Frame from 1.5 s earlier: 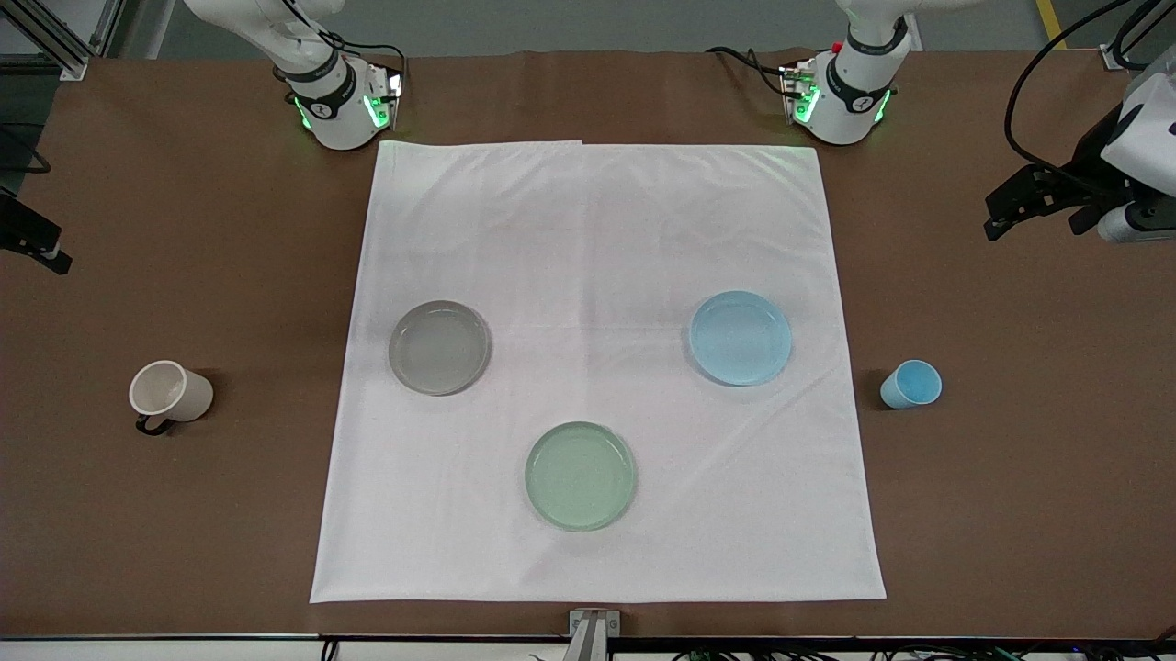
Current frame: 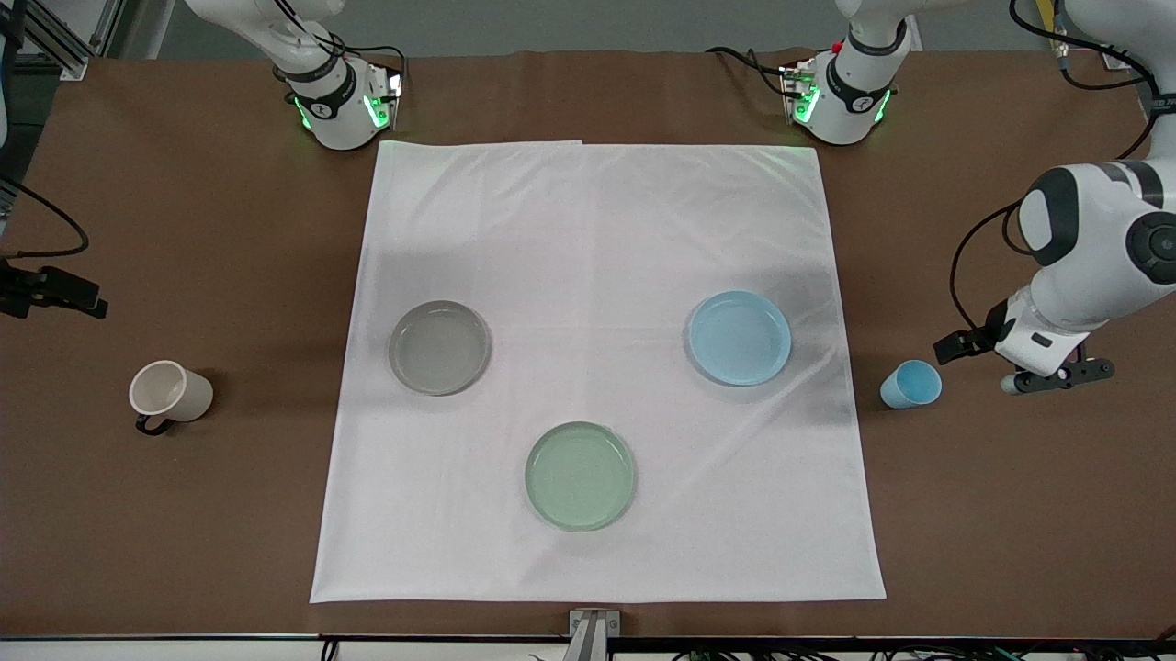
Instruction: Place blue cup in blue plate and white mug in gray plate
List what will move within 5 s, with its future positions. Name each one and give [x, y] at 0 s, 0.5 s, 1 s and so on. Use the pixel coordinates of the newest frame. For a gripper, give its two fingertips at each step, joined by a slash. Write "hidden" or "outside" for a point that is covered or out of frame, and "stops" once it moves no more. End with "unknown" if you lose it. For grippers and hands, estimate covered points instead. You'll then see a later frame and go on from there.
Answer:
blue cup: [910, 384] [910, 384] [910, 384] [890, 376] [831, 352] [782, 341] [764, 343] stops
white mug with black handle: [171, 395] [171, 395] [171, 395] [171, 395] [171, 395] [171, 395] [171, 395] [171, 395] [171, 395] [171, 395] [212, 374]
robot's left gripper: [941, 360]/[993, 350] [920, 382]/[955, 375] [920, 383]/[929, 382] [905, 373]/[907, 373] [844, 346]/[846, 345] [784, 334]/[790, 331] [751, 345]/[785, 326] [790, 383]/[838, 362] [914, 391]/[973, 369] [1031, 334]/[1107, 318] [1076, 247]/[1157, 232]
robot's right gripper: [31, 311]/[103, 311] [83, 344]/[147, 345] [55, 348]/[118, 355] [53, 387]/[110, 397] [86, 410]/[130, 418] [102, 412]/[143, 422] [116, 422]/[154, 432] [129, 426]/[153, 432] [137, 427]/[147, 430] [138, 428]/[148, 430] [178, 417]/[189, 418]

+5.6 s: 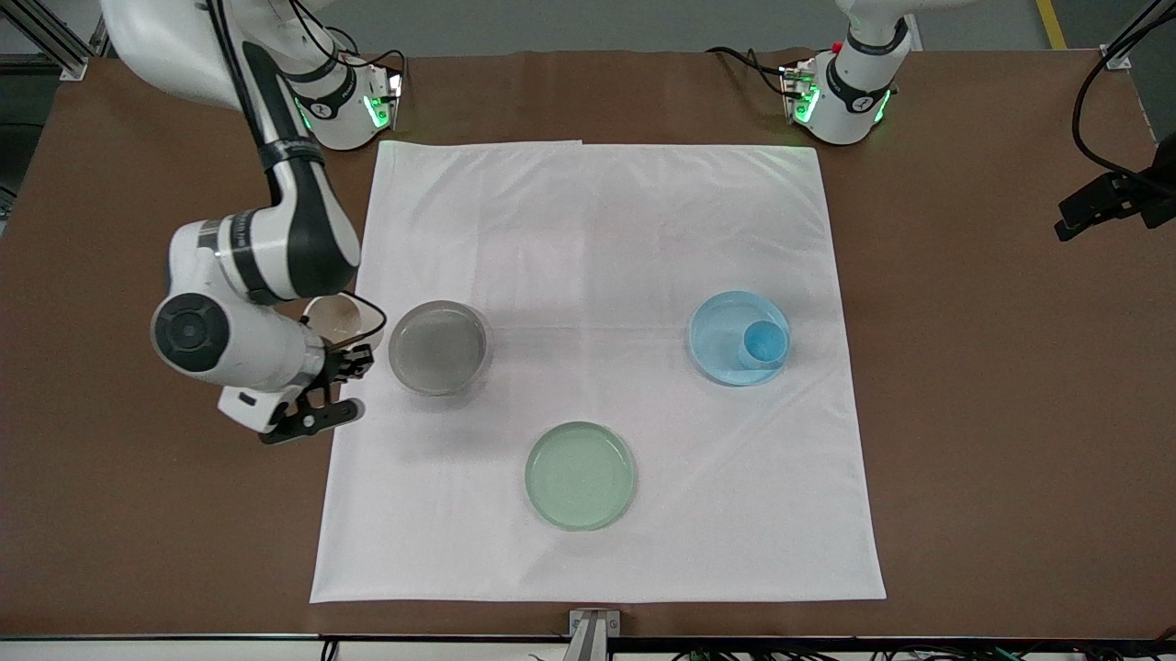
white mug with black handle: [342, 325] [386, 307] [409, 302] [404, 312] hidden [415, 350] [426, 346] [432, 343] stops
robot's left gripper: [1062, 234]/[1141, 222] [1036, 233]/[1112, 224] [1000, 228]/[1078, 224] [982, 221]/[1060, 220] stops
robot's right gripper: [345, 375]/[356, 372] [413, 347]/[423, 342] [417, 350]/[427, 344] [420, 357]/[429, 349] [431, 363]/[435, 353] [461, 362]/[463, 352] [472, 348]/[473, 339] [474, 349]/[475, 339] [472, 351]/[472, 339] [467, 362]/[467, 321] [378, 363]/[389, 304]

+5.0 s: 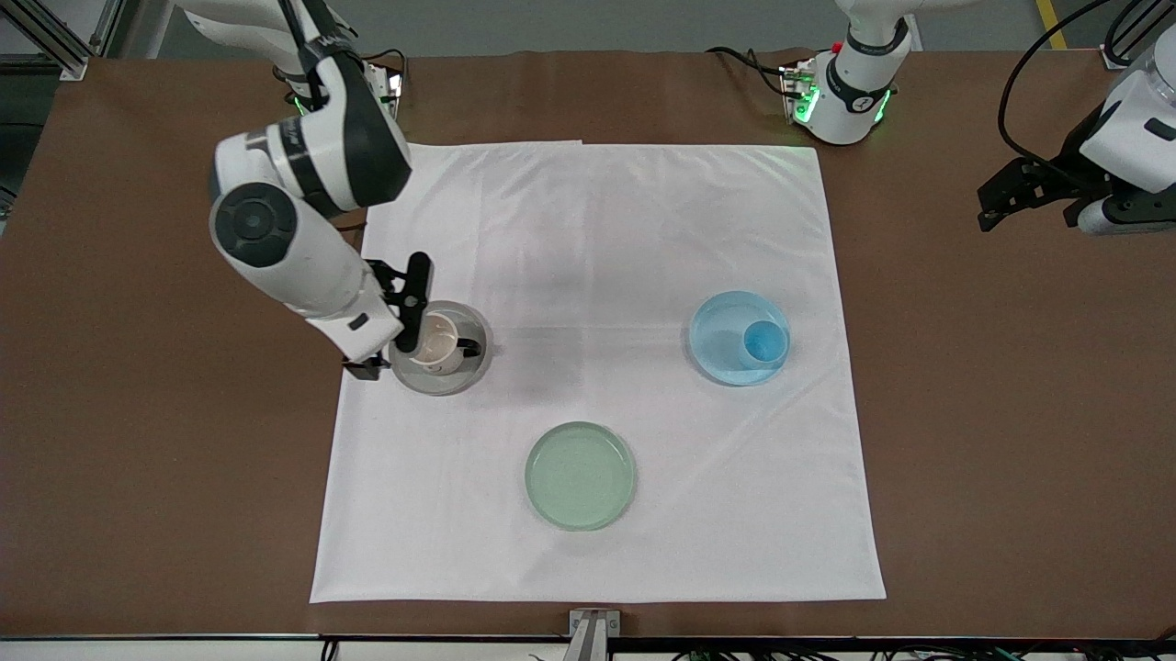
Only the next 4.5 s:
robot's right gripper: [386, 362]/[395, 304] [273, 365]/[312, 306] [182, 325]/[258, 315] [122, 282]/[193, 294] [66, 261]/[143, 268] [31, 260]/[107, 269] [30, 262]/[108, 267] [26, 264]/[106, 266] [25, 264]/[106, 265] [16, 261]/[102, 263]

